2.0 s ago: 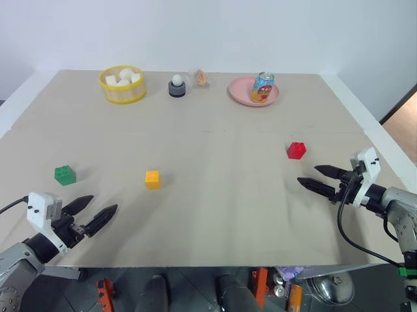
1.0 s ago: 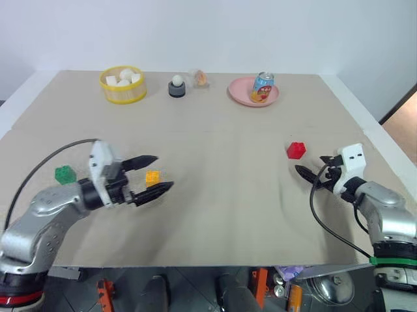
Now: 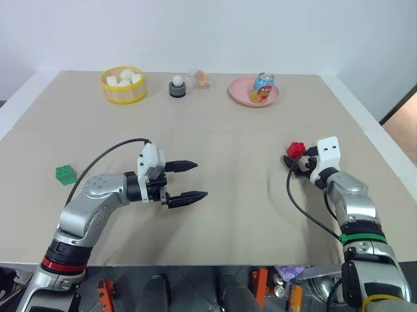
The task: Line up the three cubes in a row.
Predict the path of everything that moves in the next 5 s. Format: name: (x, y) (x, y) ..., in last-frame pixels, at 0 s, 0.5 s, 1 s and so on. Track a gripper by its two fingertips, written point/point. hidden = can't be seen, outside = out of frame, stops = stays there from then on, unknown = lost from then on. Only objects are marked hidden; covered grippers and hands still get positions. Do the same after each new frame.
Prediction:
red cube: (296, 150) (296, 150) (292, 150) (280, 155) (262, 182) (254, 204) (247, 203) stops
left gripper: (198, 165)/(208, 193) (196, 164)/(207, 192) (193, 161)/(204, 188) (186, 159)/(196, 187) (164, 161)/(168, 194) (151, 169)/(157, 204) (149, 165)/(156, 200) (149, 162)/(156, 197) (146, 159)/(155, 193) (145, 154)/(154, 188) (109, 160)/(128, 176)
right gripper: (304, 151)/(283, 156) (306, 149)/(285, 153) (299, 150)/(280, 154) (288, 155)/(272, 161) (267, 176)/(256, 192) (258, 196)/(250, 215) (251, 194)/(243, 213) (251, 192)/(243, 210) (245, 191)/(244, 214) (248, 192)/(253, 221) (283, 150)/(279, 174)

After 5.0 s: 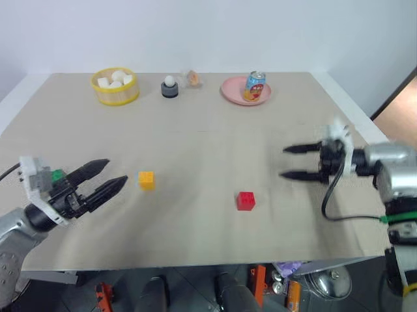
green cube: (65, 175) (65, 175) (65, 175) (65, 175) (70, 173) (80, 154) (93, 122) (179, 158) (196, 193) (203, 200) (206, 201)
left gripper: (109, 160)/(128, 176) (71, 203)/(100, 197) (35, 195)/(74, 188) (41, 184)/(81, 180) (56, 178)/(84, 175) (72, 157)/(90, 157) (84, 124)/(105, 127) (173, 157)/(186, 169) (191, 189)/(200, 203) (199, 196)/(206, 211) (202, 196)/(209, 210)
right gripper: (283, 150)/(279, 174) (225, 141)/(227, 171) (222, 149)/(225, 179) (224, 149)/(225, 178) (225, 148)/(225, 178) (228, 148)/(228, 177) (233, 148)/(233, 176) (252, 154)/(254, 183) (266, 178)/(271, 210) (264, 174)/(267, 206) (263, 172)/(265, 203)

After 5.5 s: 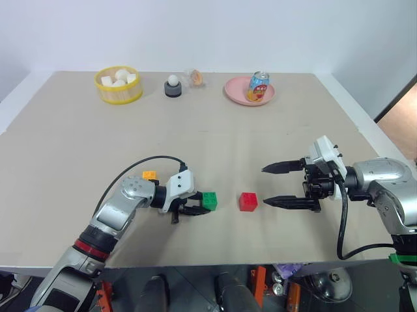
yellow cube: (150, 179) (150, 179) (150, 179) hidden (150, 179) (150, 179) (150, 179) (150, 179) (150, 177) (156, 179) (166, 207)
left gripper: (205, 196)/(211, 210) (205, 193)/(211, 213) (205, 190)/(210, 216) (186, 184)/(193, 212) (155, 163)/(169, 187) (122, 179)/(140, 200) (132, 177)/(148, 198) (143, 169)/(157, 188) (145, 175)/(156, 184) (150, 176)/(161, 187) (161, 201)/(168, 217)
right gripper: (261, 170)/(263, 201) (261, 167)/(262, 198) (261, 164)/(261, 194) (261, 160)/(262, 190) (260, 158)/(262, 188) (257, 156)/(259, 187) (255, 156)/(257, 186) (256, 158)/(257, 188) (258, 157)/(259, 187) stops

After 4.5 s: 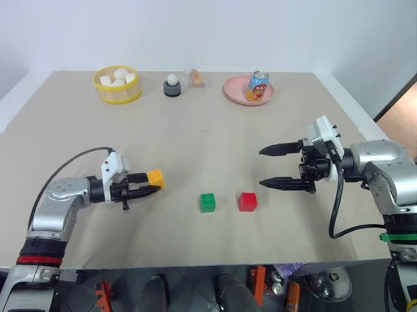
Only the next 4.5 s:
yellow cube: (156, 179) (166, 207) (172, 198) (171, 203) stops
left gripper: (150, 176)/(161, 187) (161, 201)/(168, 217) (167, 192)/(176, 206) (167, 197)/(175, 212) (165, 197)/(172, 211) (167, 194)/(175, 213) (173, 191)/(174, 217) (168, 173)/(171, 201) (146, 153)/(159, 172) (111, 142)/(135, 146)
right gripper: (258, 153)/(259, 182) (258, 154)/(259, 184) (258, 156)/(258, 186) (258, 156)/(258, 186) (258, 156)/(258, 186) (258, 155)/(258, 185) (259, 154)/(258, 184) (259, 153)/(259, 183) (272, 147)/(265, 171) (290, 137)/(272, 155)

